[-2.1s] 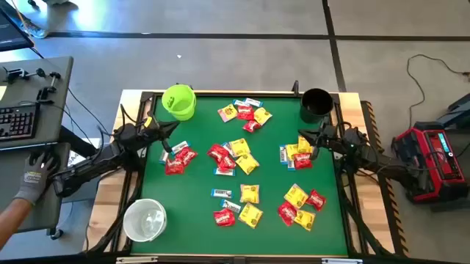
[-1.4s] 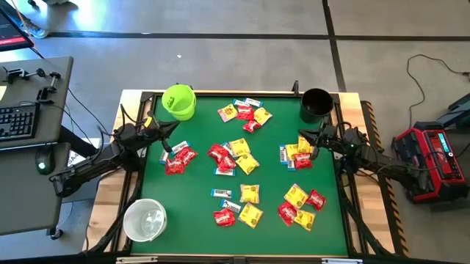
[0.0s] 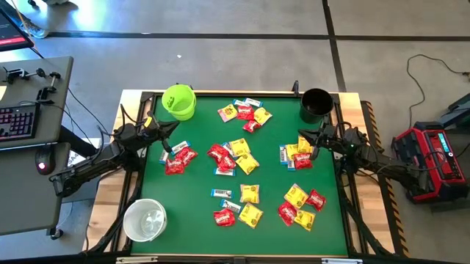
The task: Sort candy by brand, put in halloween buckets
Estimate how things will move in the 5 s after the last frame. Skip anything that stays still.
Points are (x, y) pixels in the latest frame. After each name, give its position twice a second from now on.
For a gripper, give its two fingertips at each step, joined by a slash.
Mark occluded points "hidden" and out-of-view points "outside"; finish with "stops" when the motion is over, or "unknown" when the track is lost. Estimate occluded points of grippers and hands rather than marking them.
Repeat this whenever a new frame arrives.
robot's right gripper: (298, 130)/(298, 130) (298, 130)/(298, 130) (299, 129)/(299, 129) (300, 125)/(300, 125) (303, 122)/(303, 122) (291, 116)/(291, 116) (279, 111)/(279, 111) (261, 116)/(262, 115) (264, 114)/(271, 111) stops

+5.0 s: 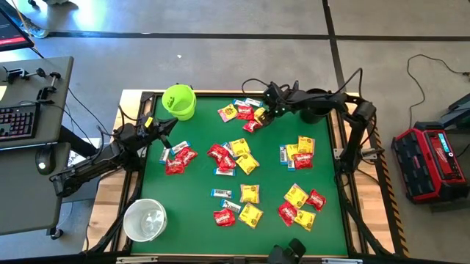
yellow candy packet: (261, 115) (261, 114) (261, 116) (261, 125) hidden hidden hidden hidden (316, 109) (314, 109) hidden
robot's right gripper: (265, 117)/(271, 113) (267, 118)/(269, 117) (268, 115)/(268, 115) (267, 112)/(268, 112) (261, 129)/(264, 120) (261, 129)/(264, 121) (262, 128)/(262, 127) (268, 107)/(268, 107) (309, 100)/(309, 100) (314, 105)/(316, 105) (298, 99)/(301, 98)

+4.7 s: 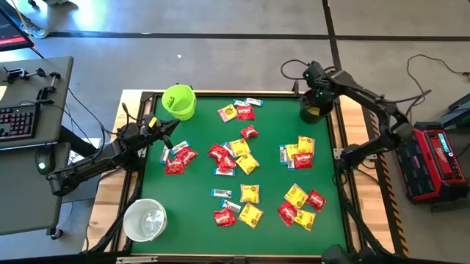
red candy packet: (249, 132) (249, 132) (248, 132) (247, 129) (246, 119) stops
yellow candy packet: (250, 194) (250, 194) (250, 194) (250, 194) (250, 194) (250, 194) (250, 194) (250, 194) (249, 193) (240, 183) (242, 149)
robot's right gripper: (314, 102)/(319, 100) (276, 108)/(276, 107) (253, 136)/(253, 136) (247, 135)/(247, 135) (244, 133)/(245, 132) (246, 176)/(250, 172) (246, 182)/(251, 178) (249, 188)/(250, 182) (250, 191)/(251, 187) (242, 183)/(242, 183) (241, 141)/(241, 141)

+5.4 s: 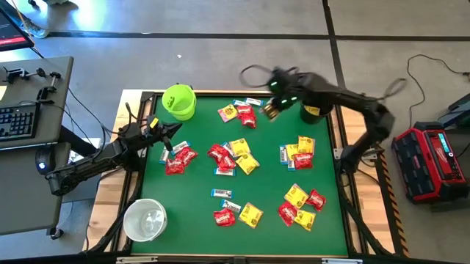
yellow candy packet: (269, 111) (286, 110) (302, 109) (312, 108) stops
robot's left gripper: (182, 124)/(182, 124) (182, 124)/(182, 124) (182, 123)/(182, 123) (182, 125)/(182, 125) (184, 126)/(184, 126) (202, 129)/(202, 129) (223, 143)/(223, 144) (239, 159)/(237, 166) (245, 162)/(243, 169) (240, 158)/(238, 164) (240, 162)/(239, 164)
robot's right gripper: (275, 107)/(275, 107) (311, 100)/(311, 100) (315, 100)/(315, 100) (313, 104)/(319, 104) (314, 103)/(315, 103) (305, 113)/(305, 113) (301, 120)/(301, 120) stops

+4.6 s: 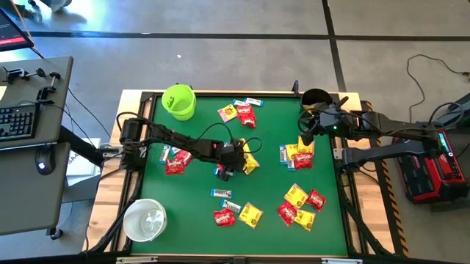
yellow candy packet: (248, 164) (248, 162) (244, 153) (239, 138) (237, 132) (234, 130) (235, 133) (231, 135) (225, 137) stops
robot's left gripper: (240, 158)/(238, 164) (240, 163)/(239, 164) (239, 155)/(239, 155) (235, 136)/(235, 136) (229, 129)/(229, 129) stops
robot's right gripper: (300, 121)/(300, 121) (299, 120)/(299, 120) (295, 128)/(295, 128) (276, 145)/(277, 141) (246, 138)/(248, 130) (242, 131)/(245, 124) (242, 137)/(245, 128) (237, 138)/(239, 132) (237, 136)/(238, 133) (233, 142)/(234, 133) (228, 142)/(229, 137)

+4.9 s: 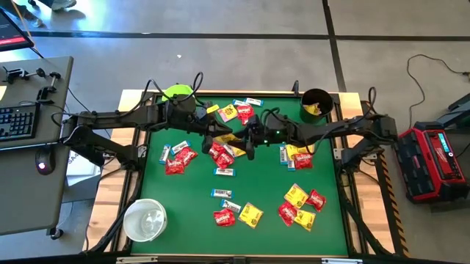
yellow candy packet: (225, 137) (228, 136) (240, 127) hidden hidden hidden hidden hidden (311, 109) stops
robot's left gripper: (232, 131)/(232, 131) (232, 131)/(232, 132) (225, 115)/(226, 120) (221, 119)/(223, 125) (222, 117)/(224, 124) (221, 115)/(224, 122) (221, 116)/(224, 123) (221, 116)/(224, 123) (222, 117)/(224, 123) (221, 119)/(224, 126) (220, 125)/(222, 131)
robot's right gripper: (228, 142)/(229, 137) (229, 138)/(229, 138) (237, 130)/(237, 130) (289, 106)/(289, 106) (315, 100)/(315, 100) (314, 104)/(314, 104) (311, 109)/(312, 109) (309, 109)/(314, 112) (308, 100)/(315, 102) (298, 134)/(303, 132) (296, 182)/(301, 178)

